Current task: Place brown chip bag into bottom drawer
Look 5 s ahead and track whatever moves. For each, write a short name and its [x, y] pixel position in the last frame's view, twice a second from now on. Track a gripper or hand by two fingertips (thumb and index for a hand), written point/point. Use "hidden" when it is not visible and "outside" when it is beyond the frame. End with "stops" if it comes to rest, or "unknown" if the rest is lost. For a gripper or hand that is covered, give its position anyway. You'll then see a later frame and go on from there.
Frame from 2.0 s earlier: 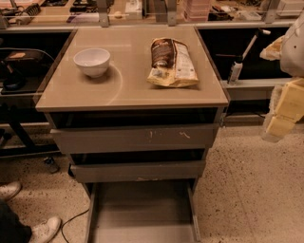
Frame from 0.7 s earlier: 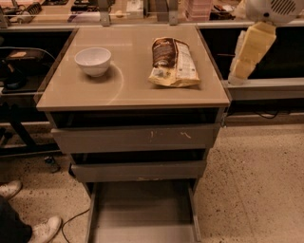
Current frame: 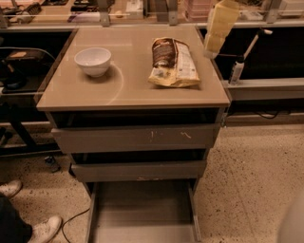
robot gripper: [209, 56]/[209, 0] [192, 50]/[193, 0] [185, 46]/[187, 0] [183, 48]/[184, 3] [183, 54]/[184, 11] [179, 63]/[179, 23] [170, 72]/[171, 32] [165, 79]/[167, 41] [165, 84]/[166, 49] [165, 81]/[166, 55] [165, 78]/[166, 60]

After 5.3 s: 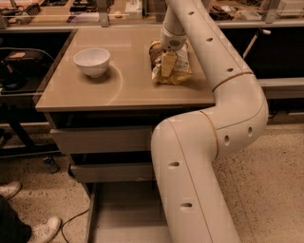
brown chip bag: [170, 62] [170, 62] [171, 56] [177, 44] [176, 37] [180, 34] [181, 28] [177, 28] [172, 28] [169, 35] [171, 54]
robot gripper: [165, 76]/[166, 63] [165, 76]/[166, 65] [165, 63]/[167, 57] [171, 48]/[172, 43] [171, 40]/[172, 35] [175, 36]/[176, 31] [175, 28]/[177, 24] [170, 28]/[172, 24] [165, 28]/[167, 24] [162, 35]/[164, 30] [162, 53]/[164, 47]

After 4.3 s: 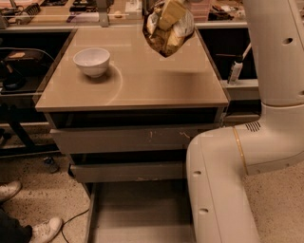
brown chip bag: [169, 28] [170, 48] [171, 68] [172, 79] [168, 97] [156, 143] [151, 158] [147, 163] [141, 179] [140, 185] [139, 191]
robot gripper: [162, 28]/[164, 24] [162, 47]/[164, 41] [163, 65]/[165, 59] [163, 75]/[165, 69] [159, 94]/[161, 87] [146, 138]/[148, 132] [141, 153]/[143, 146] [138, 157]/[140, 152] [133, 172]/[136, 168] [133, 178]/[135, 174] [133, 184]/[134, 180]

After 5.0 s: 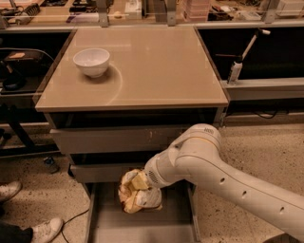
brown chip bag: [139, 191] [135, 195] [132, 201] [128, 206] [124, 212] [130, 212] [139, 210] [144, 212] [142, 216] stops
robot gripper: [133, 184]/[134, 180] [130, 189]/[132, 185] [127, 194]/[128, 191] [123, 200]/[125, 196] [119, 206]/[121, 202] [124, 205]/[126, 201] [131, 202]/[133, 199] [135, 205]/[135, 201] [133, 209]/[133, 206] [132, 212]/[131, 208] [132, 212]/[131, 208]
human hand: outside outside outside outside [0, 148]/[4, 149] [3, 148]/[11, 146] [6, 152]/[16, 149] [8, 159]/[22, 155] [7, 161]/[21, 154] [6, 162]/[18, 153] outside

